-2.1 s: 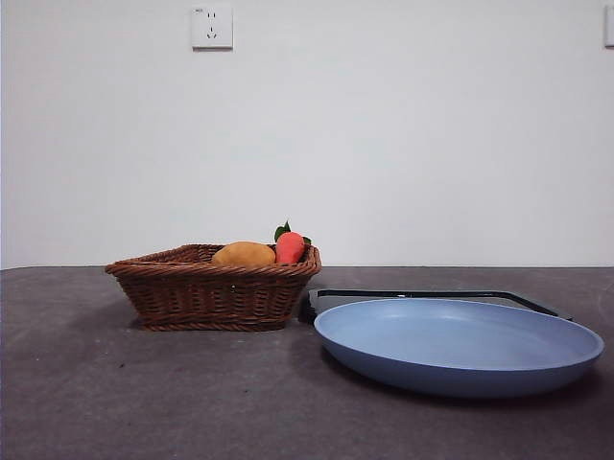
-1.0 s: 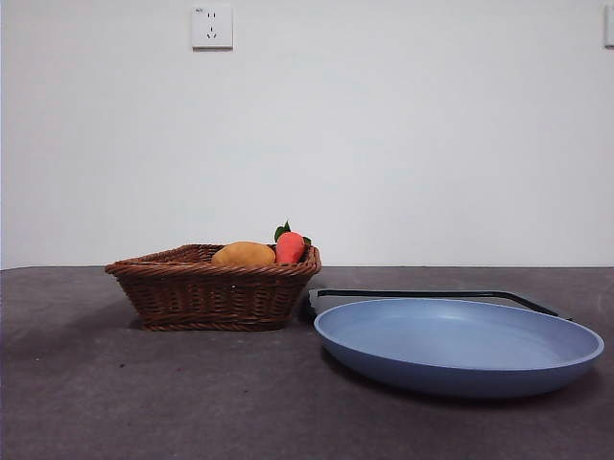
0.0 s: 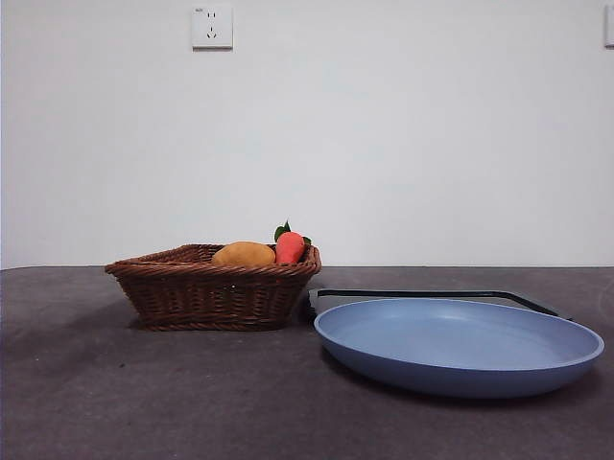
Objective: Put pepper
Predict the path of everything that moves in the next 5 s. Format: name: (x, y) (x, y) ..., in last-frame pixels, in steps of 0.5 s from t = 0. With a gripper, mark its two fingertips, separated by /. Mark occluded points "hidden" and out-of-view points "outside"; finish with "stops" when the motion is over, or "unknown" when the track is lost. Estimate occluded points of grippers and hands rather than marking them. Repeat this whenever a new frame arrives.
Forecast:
blue plate: (459, 347) (459, 347) (459, 347) (454, 347) (464, 213) (502, 101) (521, 69) (521, 69) (519, 73) (503, 115) (466, 207)
green pepper: hidden hidden hidden hidden hidden hidden hidden hidden hidden (245, 182) (341, 94)
left gripper: outside outside outside outside (128, 120)/(177, 94) (188, 211)/(236, 201) (210, 286)/(252, 282) (213, 294)/(247, 290) (216, 284)/(240, 281) (230, 188)/(263, 188) (317, 102)/(362, 99)
right gripper: outside (556, 211)/(610, 231) (535, 309)/(587, 315) (544, 333)/(561, 333) (568, 196)/(578, 197) outside outside outside outside outside (565, 199)/(575, 201)

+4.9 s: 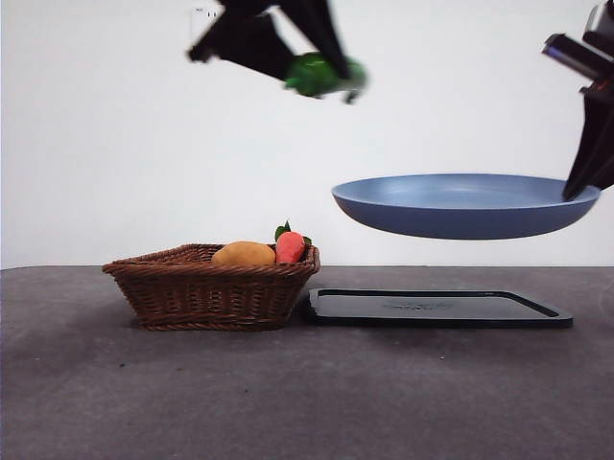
blue plate: (466, 205) (463, 216) (464, 218) (461, 229) (437, 244) (426, 291) stops
green pepper: (326, 75) (400, 170) (437, 204) (441, 217) (424, 238) (414, 286) stops
left gripper: (302, 82)/(347, 77) (373, 180)/(419, 185) (399, 206)/(448, 209) (394, 159)/(443, 148) outside outside outside outside outside outside outside
right gripper: (566, 198)/(576, 200) (563, 203)/(573, 206) (565, 206)/(575, 209) (558, 218)/(567, 222) (523, 236)/(530, 240) (504, 287)/(512, 290) (498, 244)/(524, 255) outside outside outside outside

